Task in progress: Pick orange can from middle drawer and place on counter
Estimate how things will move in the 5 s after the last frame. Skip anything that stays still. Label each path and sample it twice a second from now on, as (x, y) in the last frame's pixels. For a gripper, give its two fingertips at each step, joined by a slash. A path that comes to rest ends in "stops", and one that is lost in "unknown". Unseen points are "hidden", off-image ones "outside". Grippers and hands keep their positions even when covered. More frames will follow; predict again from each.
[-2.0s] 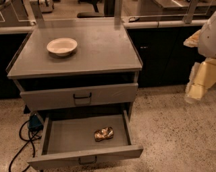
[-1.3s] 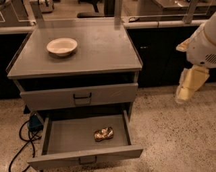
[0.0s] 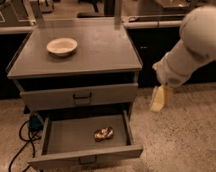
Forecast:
robot gripper with yellow fingers: (154, 110)/(153, 67) (133, 145)/(132, 101) (117, 160)/(118, 121) (113, 161)/(116, 124) (113, 160)/(116, 123) (108, 151)/(112, 116) (107, 148)/(112, 114) (104, 144)/(111, 111) (101, 137)/(110, 106) (99, 138)/(109, 107) (98, 138)/(107, 109)

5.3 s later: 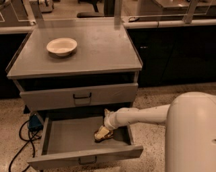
crushed orange can: (104, 134) (103, 135) (102, 135) (101, 135) (99, 136) (99, 132) (102, 131) (105, 127) (104, 114) (103, 103) (102, 98)
robot gripper with yellow fingers: (97, 138)/(106, 110) (97, 144)/(104, 117) (98, 150)/(103, 125) (97, 148)/(102, 127) (97, 144)/(101, 129) (97, 139)/(102, 125) (100, 139)/(106, 124) (103, 136)/(109, 120) (102, 122)/(108, 106) (101, 112)/(107, 95) (100, 107)/(107, 91)

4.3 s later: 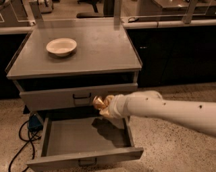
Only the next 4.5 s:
crushed orange can: (103, 104) (102, 100) (101, 86) (99, 73) (93, 65) (84, 51) (84, 43) (91, 43) (93, 45) (92, 46)
robot gripper with yellow fingers: (101, 113)/(108, 97) (100, 109)/(107, 92) (99, 96)/(106, 77) (97, 84)/(105, 63) (92, 76)/(99, 55) (84, 61)/(90, 42) (85, 52)/(90, 35) (91, 51)/(96, 36) (93, 54)/(98, 38) (93, 54)/(97, 39)

